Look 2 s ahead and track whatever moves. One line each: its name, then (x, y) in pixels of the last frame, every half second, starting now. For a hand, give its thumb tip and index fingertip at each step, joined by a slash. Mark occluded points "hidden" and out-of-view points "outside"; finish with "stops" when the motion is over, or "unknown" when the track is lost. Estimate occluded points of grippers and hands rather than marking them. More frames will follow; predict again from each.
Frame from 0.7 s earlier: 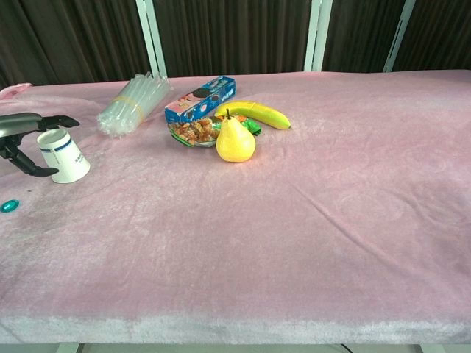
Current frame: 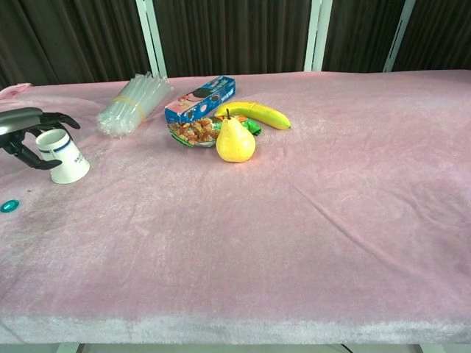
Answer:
white paper cup with blue stripe: (63, 157) (57, 152) (25, 168) (5, 192) (7, 196)
black robot hand: (61, 162)/(80, 127) (58, 154)/(72, 132) (23, 169)/(36, 143) (0, 194)/(9, 159) (0, 201)/(13, 160)

